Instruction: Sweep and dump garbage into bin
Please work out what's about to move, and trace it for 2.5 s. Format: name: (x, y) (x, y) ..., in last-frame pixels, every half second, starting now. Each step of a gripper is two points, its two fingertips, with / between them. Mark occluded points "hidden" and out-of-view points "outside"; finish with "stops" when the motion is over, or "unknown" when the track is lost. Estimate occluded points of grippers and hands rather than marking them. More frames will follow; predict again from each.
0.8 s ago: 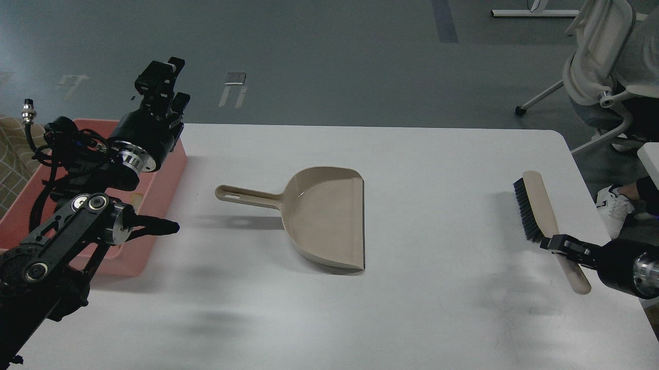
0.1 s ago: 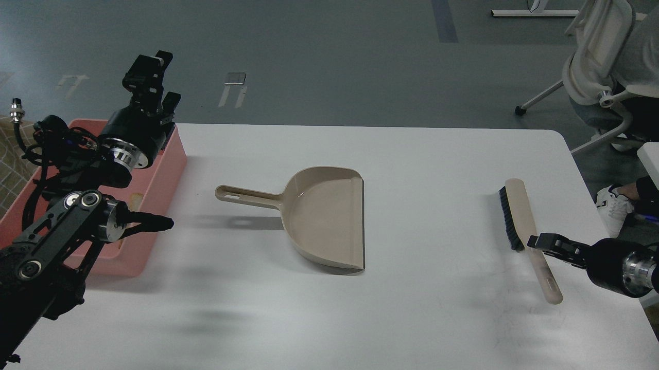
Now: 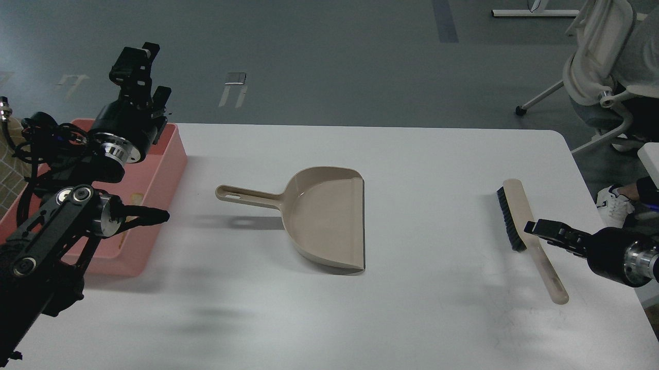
robot's left gripper: (150, 44)/(163, 85) (112, 28)/(136, 70) (129, 11)/(157, 56) (129, 7)/(156, 52) outside/(140, 33) outside/(146, 16)
robot's right gripper: (524, 224)/(557, 242) (569, 151)/(594, 178) (624, 71)/(617, 114) (639, 36)/(622, 84) outside/(575, 21) outside

